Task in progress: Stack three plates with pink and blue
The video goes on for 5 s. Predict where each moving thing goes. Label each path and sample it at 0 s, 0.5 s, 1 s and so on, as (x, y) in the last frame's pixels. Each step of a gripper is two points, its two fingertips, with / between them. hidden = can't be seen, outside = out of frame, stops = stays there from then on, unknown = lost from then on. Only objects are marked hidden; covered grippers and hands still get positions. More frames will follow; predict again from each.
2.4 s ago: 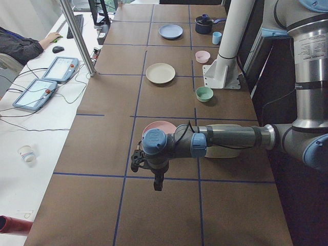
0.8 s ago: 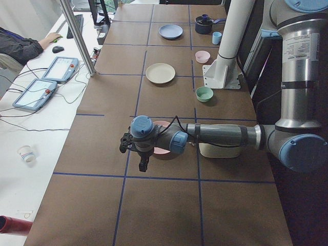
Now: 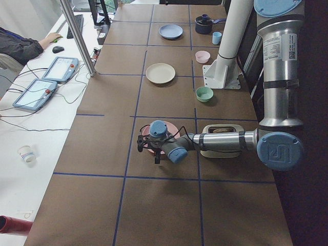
pink plate: (161, 137) (161, 137) (160, 119) (157, 98) (155, 77) (159, 73) stops
robot's left gripper: (157, 161)/(157, 147) (158, 157)/(158, 151) (159, 145)/(159, 144) (151, 110)/(151, 109) (155, 85)/(155, 85) (163, 82)/(163, 82) (162, 85)/(161, 79) (150, 106)/(151, 95) (145, 145)/(150, 131) (154, 169)/(157, 151) (159, 175)/(161, 157)
robot's right gripper: (167, 6)/(165, 2) (167, 6)/(165, 2) (167, 6)/(165, 2) (167, 6)/(165, 2) (167, 6)/(165, 2) (167, 6)/(165, 2) (167, 6)/(165, 2) (167, 7)/(164, 3) (165, 7)/(163, 3) (166, 7)/(164, 4) (167, 16)/(167, 12)

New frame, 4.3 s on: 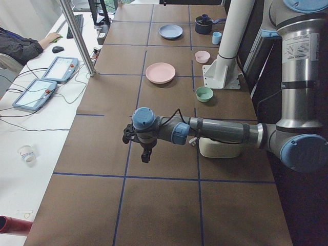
blue plate: (171, 31) (171, 31) (171, 31) (171, 31) (171, 31) (170, 33) (159, 36) (159, 48) (160, 60) (160, 72) (160, 72)
robot's left gripper: (149, 160)/(154, 144) (159, 175)/(161, 156) stops
robot's right gripper: (165, 7)/(163, 3) (167, 11)/(166, 7) (168, 22)/(168, 19) (171, 27)/(170, 24) (171, 28)/(171, 27) (171, 27)/(171, 27) (161, 31)/(161, 31) (157, 50)/(158, 50) (163, 62)/(163, 62) (162, 60)/(163, 58) (153, 47)/(154, 42)

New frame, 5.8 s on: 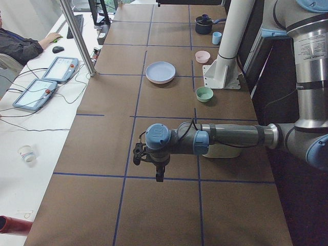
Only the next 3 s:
robot's right gripper: (160, 8)/(158, 3) (168, 5)/(167, 1) stops

